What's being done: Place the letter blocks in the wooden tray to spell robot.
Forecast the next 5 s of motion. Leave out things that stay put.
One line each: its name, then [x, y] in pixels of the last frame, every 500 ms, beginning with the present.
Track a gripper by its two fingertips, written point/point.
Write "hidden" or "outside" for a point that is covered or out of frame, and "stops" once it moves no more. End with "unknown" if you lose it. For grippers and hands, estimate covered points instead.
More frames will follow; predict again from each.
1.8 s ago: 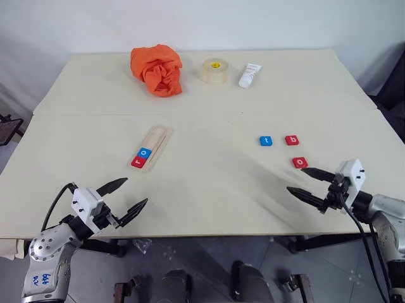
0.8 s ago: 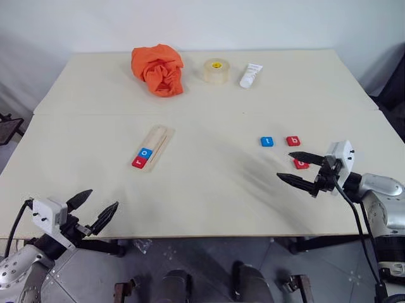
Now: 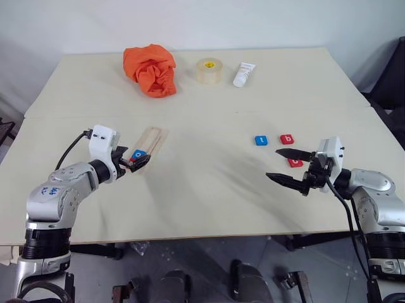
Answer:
wooden tray: [146, 150] [146, 150] [144, 151] [173, 165] [202, 178] [225, 188] [226, 188] [225, 188] [224, 188] [223, 188] [219, 188]
red letter r block: [134, 164] [133, 164] [130, 166] [155, 173] [180, 180] [199, 185] [200, 185] [200, 186] [198, 186] [197, 186] [193, 186]
blue letter o block: [139, 155] [139, 155] [137, 157] [164, 167] [191, 177] [213, 185] [213, 185] [212, 186] [211, 185] [210, 185] [207, 186]
left gripper: [128, 148]/[151, 155] [131, 156]/[153, 161] [128, 158]/[149, 163] [155, 165]/[171, 176] [182, 171]/[193, 190] [204, 175]/[212, 201] [181, 165]/[188, 194] [171, 171]/[174, 202] [170, 172]/[173, 204] [174, 174]/[177, 206] [176, 173]/[180, 205]
right gripper: [275, 151]/[266, 174] [275, 151]/[266, 174] [277, 150]/[267, 174] [284, 156]/[274, 180] [291, 161]/[281, 187] [296, 165]/[285, 191] [318, 163]/[298, 179] [327, 165]/[303, 176] [329, 157]/[303, 167] [309, 139]/[285, 145] [292, 133]/[276, 137]

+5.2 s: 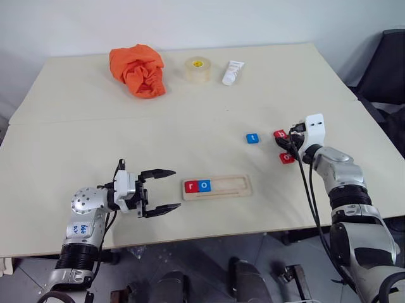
red letter b block: [281, 135] [282, 134] [283, 177] [277, 184] [276, 183] [276, 183] [272, 179] [264, 169] [232, 178] [222, 182] [221, 184]
left gripper: [177, 172]/[181, 204] [176, 172]/[180, 203] [174, 172]/[177, 204] [175, 170]/[177, 202] [175, 170]/[178, 202] [174, 168]/[178, 200] [171, 169]/[177, 201] [169, 170]/[175, 202] [167, 174]/[172, 206] stops
right gripper: [288, 134]/[275, 138] [289, 134]/[277, 139] [290, 179]/[276, 181] [289, 184]/[265, 184] [288, 168]/[268, 182] [284, 166]/[274, 189] [278, 166]/[272, 188] [266, 161]/[263, 177] [233, 170]/[231, 185] [223, 174]/[222, 188] [220, 171]/[220, 195]

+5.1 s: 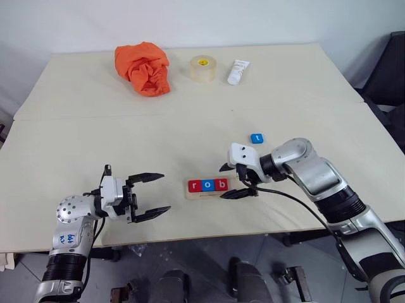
red letter o block: hidden hidden hidden [288, 159] [291, 160] [297, 163] [298, 163] [298, 163] [297, 165] [294, 168] [288, 174]
blue letter t block: [257, 138] [258, 138] hidden [255, 138] [258, 139] [265, 141] [265, 141] [266, 141] [265, 141] [262, 140] [261, 140]
left gripper: [165, 175]/[171, 206] [165, 172]/[171, 204] [164, 169]/[171, 201] [165, 167]/[170, 198] [165, 167]/[170, 197] [165, 165]/[170, 196] [164, 167]/[170, 198] [163, 170]/[170, 200] stops
right gripper: [219, 170]/[220, 197] [219, 161]/[218, 189] [280, 164]/[267, 183] [331, 170]/[308, 183] [335, 170]/[312, 180] [335, 170]/[311, 181] [323, 166]/[301, 175] [312, 163]/[290, 169] [305, 163]/[285, 167] [301, 168]/[286, 171] [294, 172]/[281, 180]

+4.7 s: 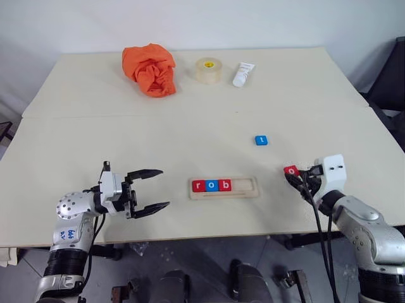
red letter o block: [292, 171] [285, 176] [279, 181] [276, 185] [277, 186] [274, 186] [257, 178] [243, 177] [237, 183] stops
right gripper: [299, 170]/[285, 174] [292, 173]/[278, 184] [285, 175]/[271, 193] [279, 176]/[269, 199] [275, 175]/[274, 199] [274, 180]/[273, 193] [258, 172]/[255, 185] [244, 170]/[242, 184] [237, 176]/[236, 191] [235, 174]/[235, 199] [242, 179]/[241, 190]

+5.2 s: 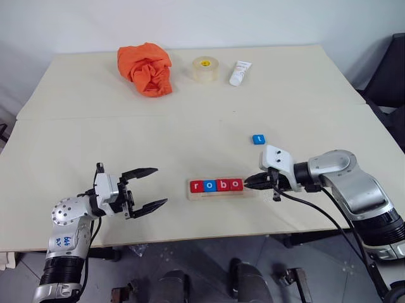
blue letter t block: [259, 140] [260, 140] [260, 140] [261, 140] [261, 140] [263, 140] [266, 141] [267, 142] [264, 140] [260, 140] [263, 147]
left gripper: [158, 169]/[168, 199] [158, 170]/[168, 199] [158, 170]/[168, 199] [158, 169]/[168, 199] [158, 169]/[168, 198] [159, 167]/[167, 196] [160, 165]/[168, 194] [160, 164]/[167, 193] [154, 169]/[164, 199] [150, 174]/[162, 204] [151, 173]/[162, 203]
right gripper: [244, 181]/[244, 186] [239, 181]/[239, 185] [247, 186]/[246, 190] [242, 183]/[242, 187] [259, 169]/[256, 174] [285, 166]/[272, 175] [307, 172]/[288, 181] [324, 175]/[300, 185] [288, 149]/[268, 158] [270, 137]/[252, 144] [270, 144]/[253, 151]

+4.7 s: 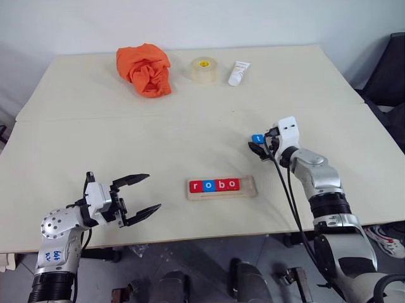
blue letter t block: [258, 139] [266, 153] [274, 167] [280, 179] [282, 179] [284, 180] [285, 181] [285, 180] [277, 174] [260, 174] [251, 182]
left gripper: [150, 175]/[161, 205] [152, 172]/[162, 202] [155, 169]/[164, 199] [157, 167]/[165, 197] [157, 168]/[165, 198] [156, 170]/[165, 200] [155, 171]/[164, 201] [151, 172]/[161, 202] stops
right gripper: [265, 135]/[248, 143] [273, 151]/[257, 157] [281, 166]/[265, 171] [289, 179]/[268, 183] [288, 169]/[272, 182] [287, 160]/[275, 180] [285, 159]/[279, 182] [281, 168]/[282, 187] [274, 167]/[274, 180] [258, 167]/[257, 181] [248, 175]/[249, 189]

